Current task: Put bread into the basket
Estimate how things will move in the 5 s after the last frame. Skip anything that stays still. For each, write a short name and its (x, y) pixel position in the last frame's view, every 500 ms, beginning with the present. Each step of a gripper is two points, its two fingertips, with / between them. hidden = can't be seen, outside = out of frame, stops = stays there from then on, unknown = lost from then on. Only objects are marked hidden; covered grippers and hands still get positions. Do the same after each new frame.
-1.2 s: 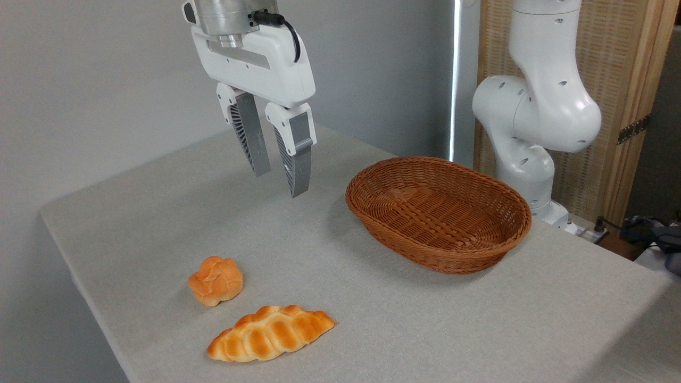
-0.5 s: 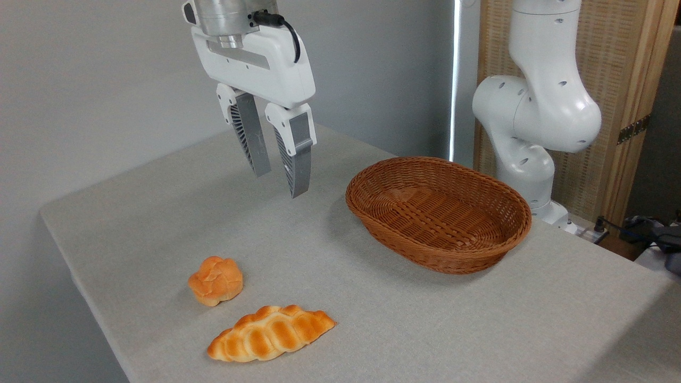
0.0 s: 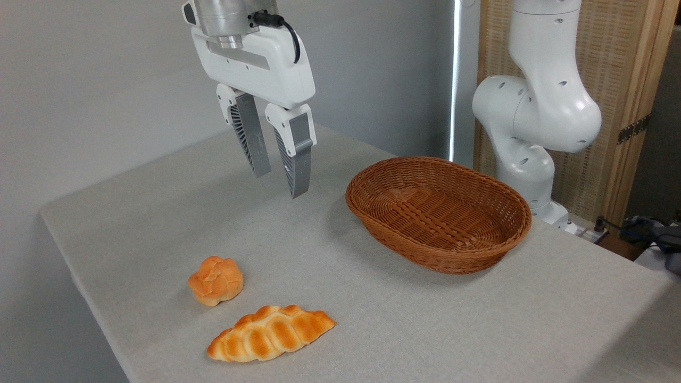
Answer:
round orange bread roll: (216, 281) (216, 281) (216, 281) (216, 281) (216, 281) (216, 281) (215, 281) (213, 279) (209, 273) (280, 231) (351, 188)
white gripper with grey fingers: (263, 173)/(300, 194) (242, 189)/(275, 211) (215, 206)/(239, 232) (207, 231)/(222, 260) (206, 253)/(220, 281) (209, 264)/(221, 291) (213, 274)/(223, 299) (213, 274)/(222, 295) (209, 265)/(217, 284) (279, 225)/(291, 241) (349, 186)/(365, 197)

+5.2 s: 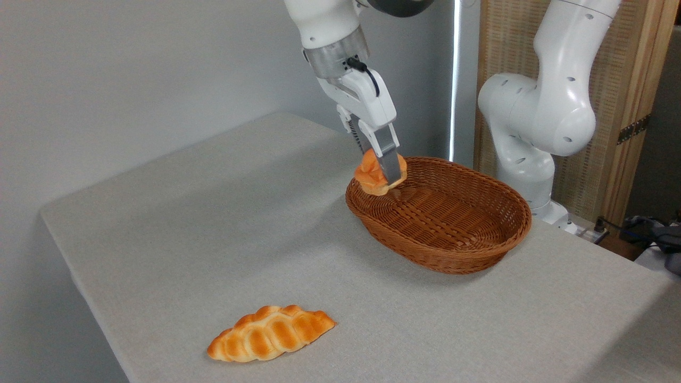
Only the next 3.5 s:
round orange bread roll: (380, 171) (409, 181) (405, 188) (408, 197) (416, 201) stops
white gripper with grey fingers: (377, 170)/(395, 180) (405, 179)/(419, 193) (403, 186)/(416, 201) (396, 181)/(414, 202) (373, 176)/(391, 198) (308, 173)/(335, 198) (254, 170)/(288, 196) (250, 167)/(281, 190)

